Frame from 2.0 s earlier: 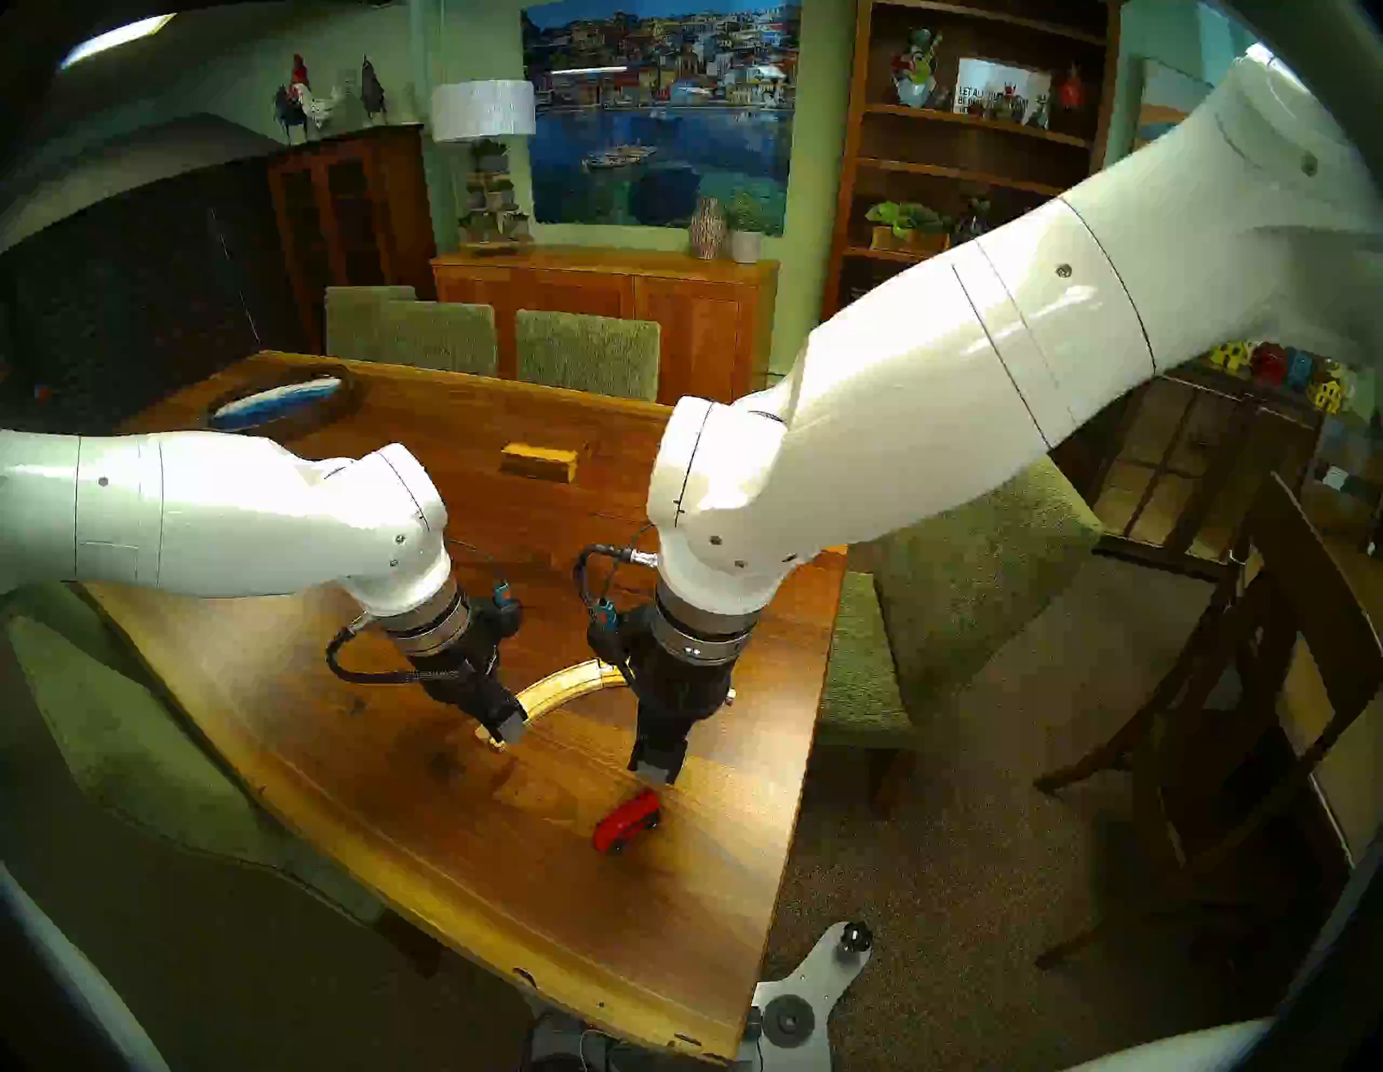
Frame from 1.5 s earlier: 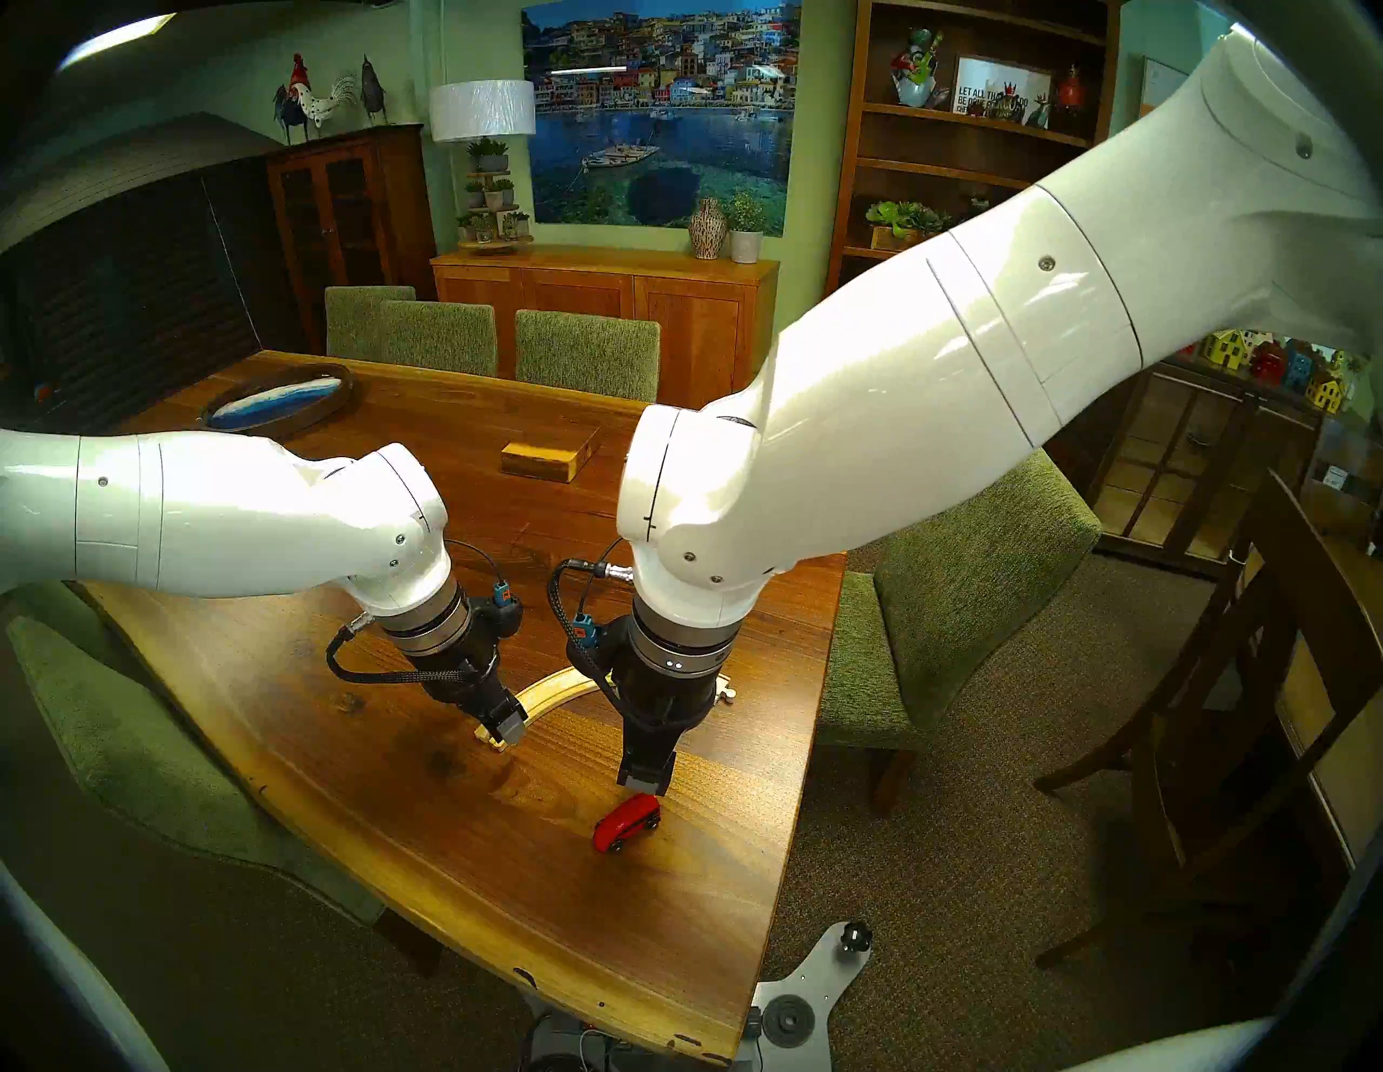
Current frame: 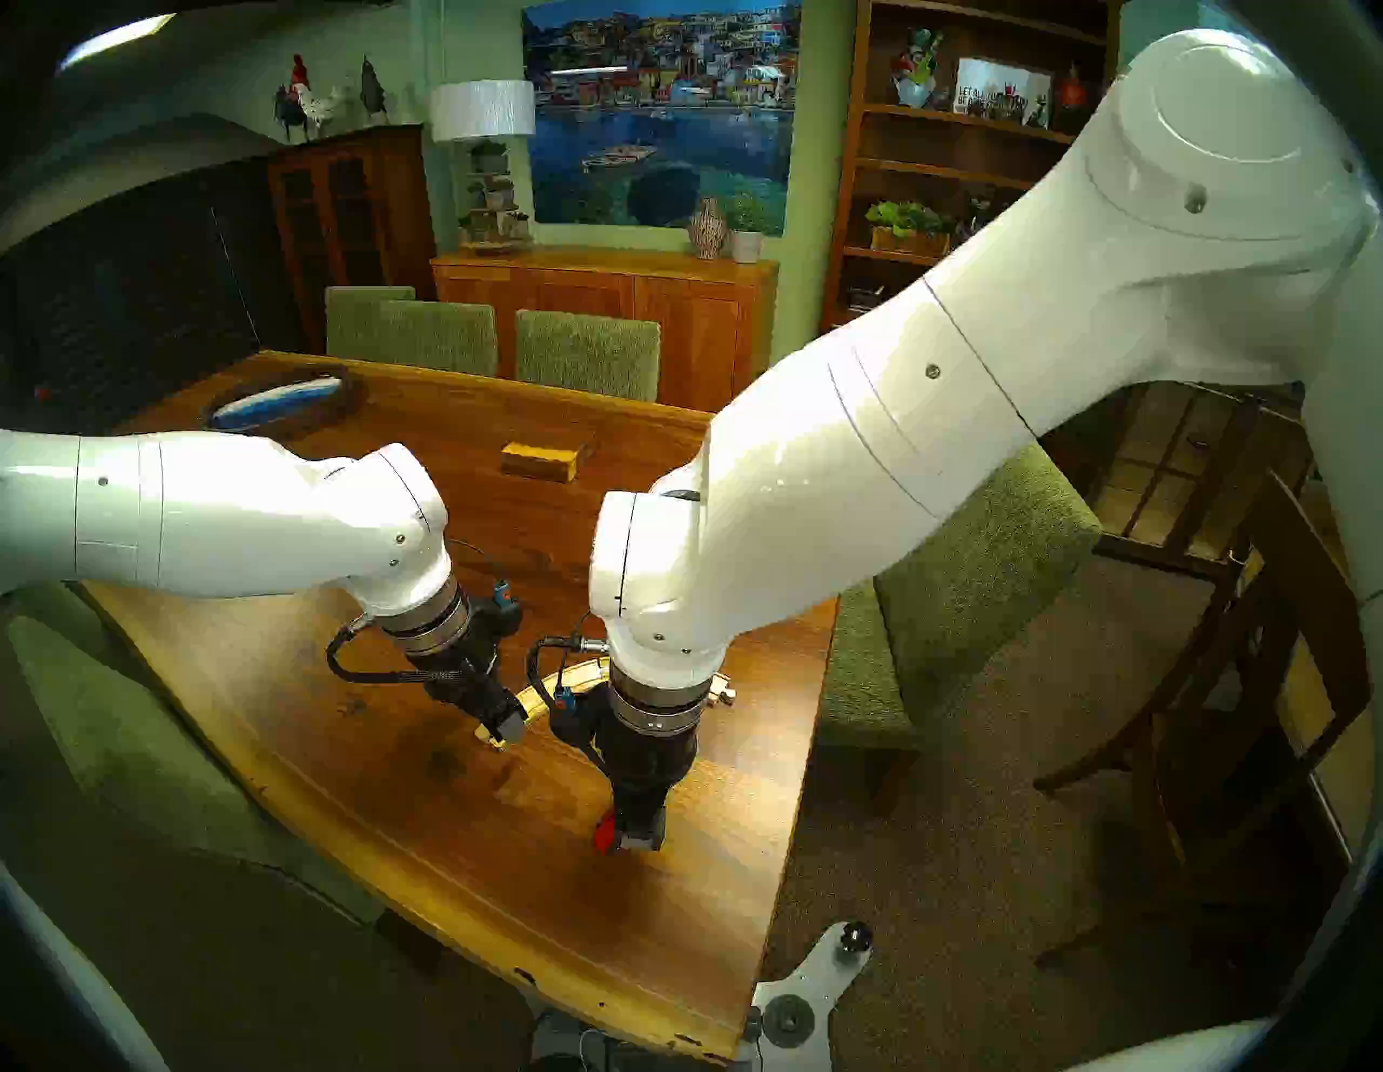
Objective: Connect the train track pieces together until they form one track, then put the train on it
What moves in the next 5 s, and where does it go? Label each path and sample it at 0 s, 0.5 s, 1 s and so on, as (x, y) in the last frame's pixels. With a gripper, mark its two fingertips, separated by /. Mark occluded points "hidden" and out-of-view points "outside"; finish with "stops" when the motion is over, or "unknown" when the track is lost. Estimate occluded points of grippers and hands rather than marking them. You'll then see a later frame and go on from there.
red toy train: (627, 821) (621, 815) (640, 781) (675, 729) (711, 676) (698, 679) (687, 692) (689, 681) stops
robot's right gripper: (648, 745)/(641, 820) (648, 752)/(641, 824) (644, 778)/(643, 787) (691, 732)/(690, 737) (730, 651)/(729, 655) (715, 653)/(714, 656) (703, 667)/(701, 670) (703, 654)/(702, 657) stops

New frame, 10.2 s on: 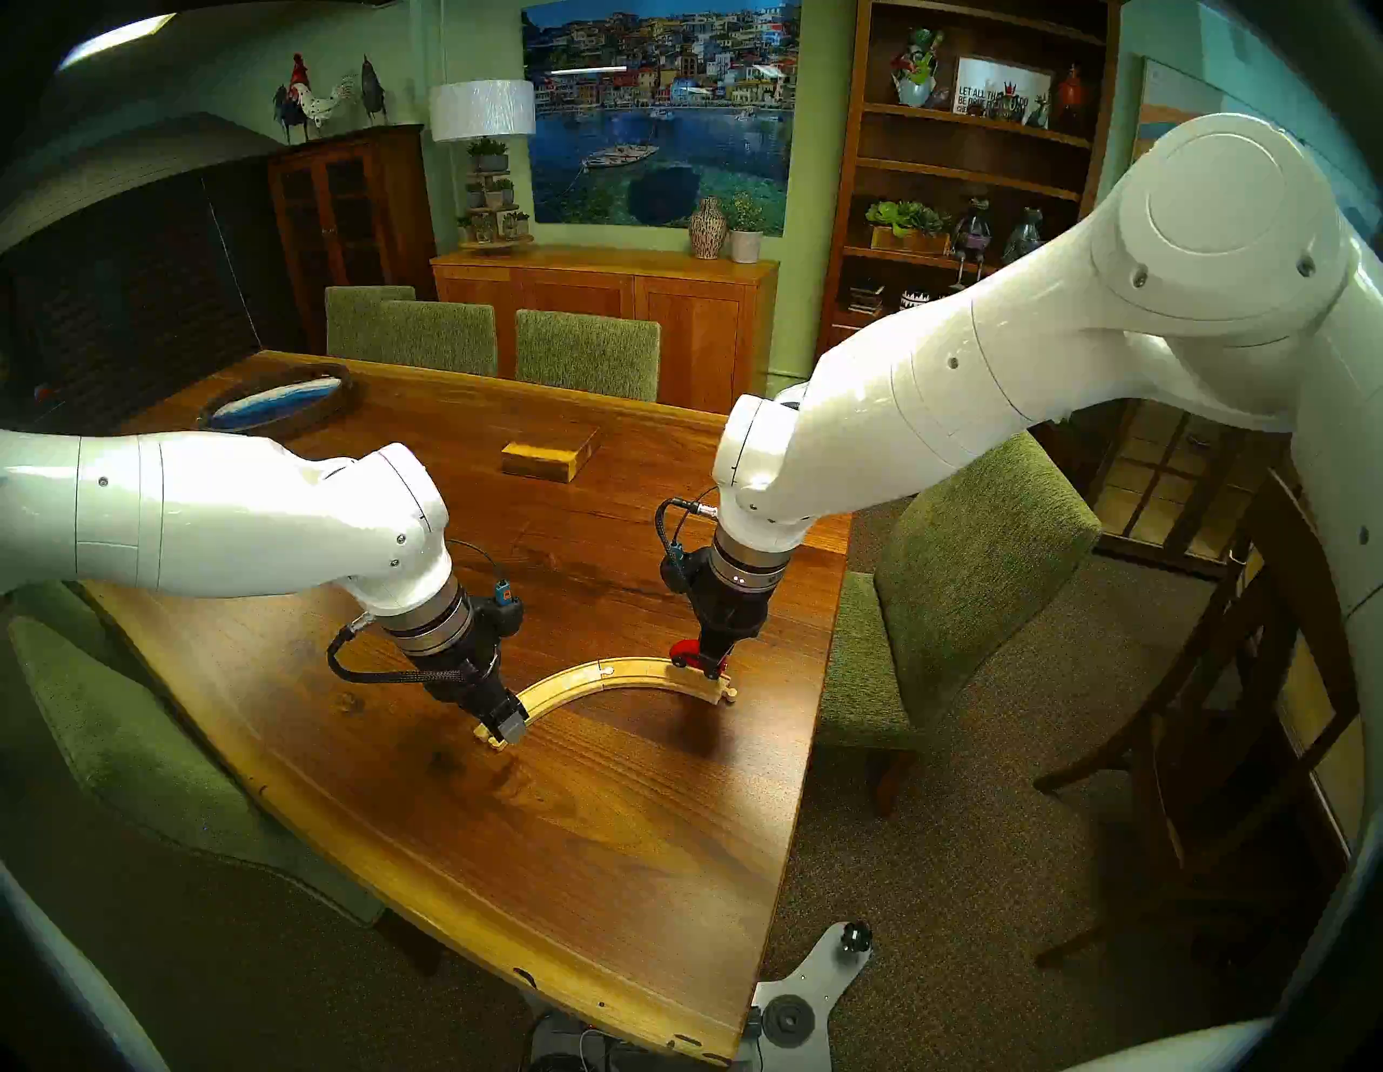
robot's right gripper: (719, 640)/(718, 642) (713, 653)/(712, 655) (716, 649)/(715, 651) (713, 652)/(713, 654) (714, 651)/(713, 653) (713, 652)/(712, 654) (713, 654)/(713, 656) (721, 633)/(707, 680) (737, 642)/(722, 691) (736, 646)/(731, 662) (728, 650)/(728, 651)

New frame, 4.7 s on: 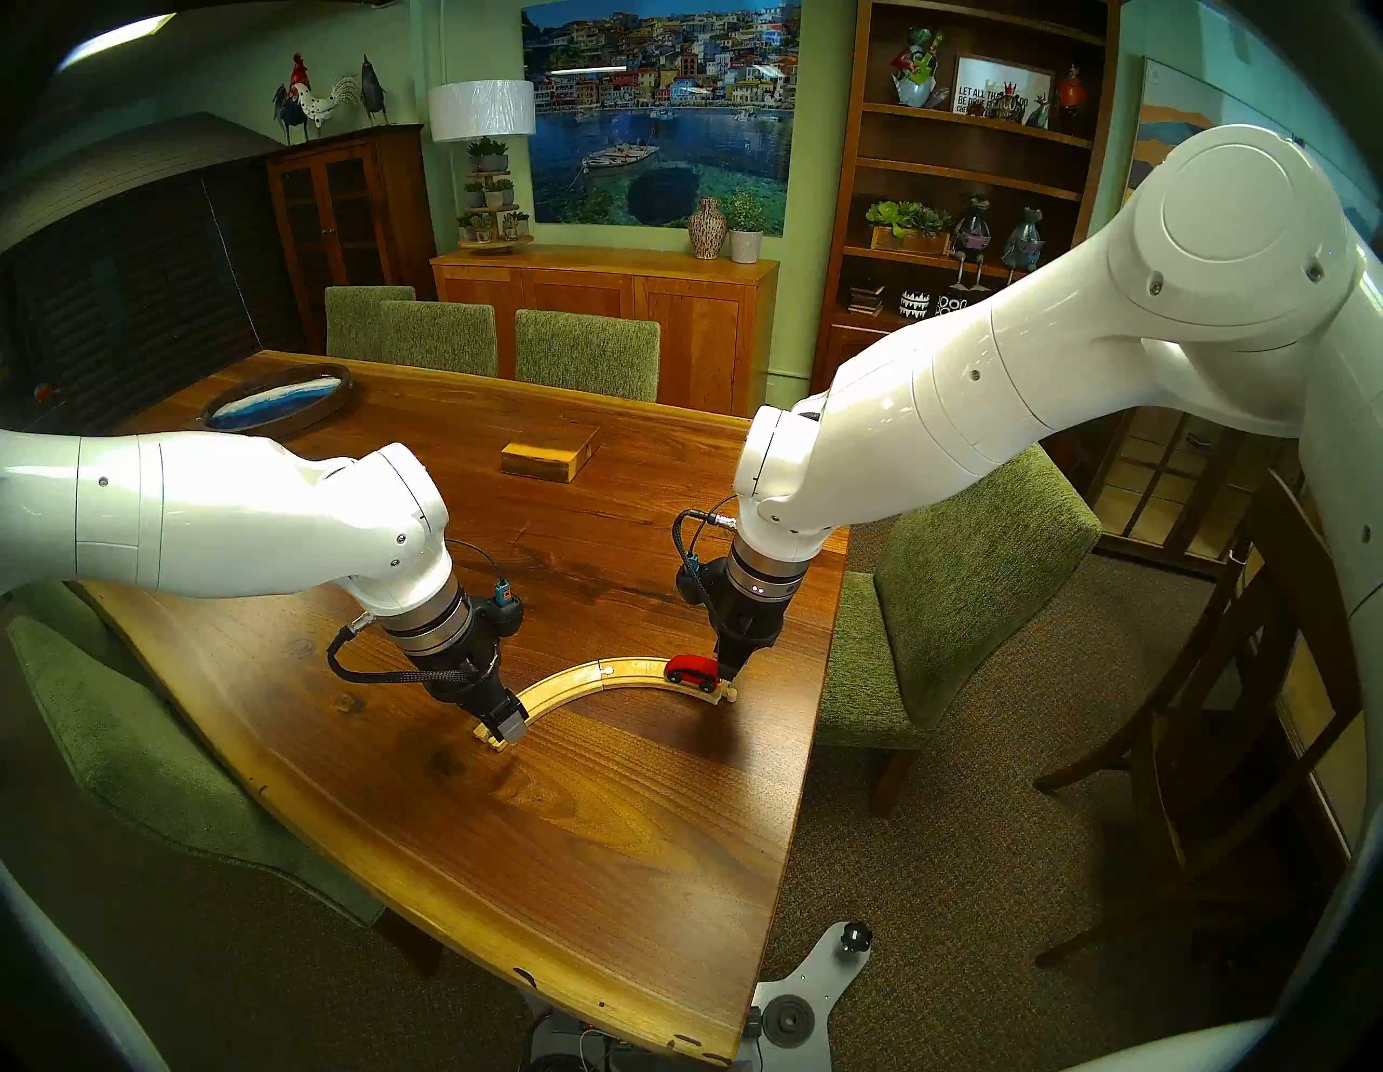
red toy train: (691, 672) (678, 668) (657, 664) (629, 664) (604, 666) (591, 668) (586, 670) (581, 671) (577, 672) (557, 679) (557, 679)
robot's right gripper: (734, 649)/(732, 653) (718, 651)/(717, 652) (695, 645)/(695, 647) (669, 644)/(669, 645) (641, 654)/(641, 655) (622, 654)/(621, 655) (642, 659)/(642, 660) (642, 633)/(642, 634) (615, 634)/(615, 635) (603, 644)/(603, 645) (639, 650)/(639, 651)

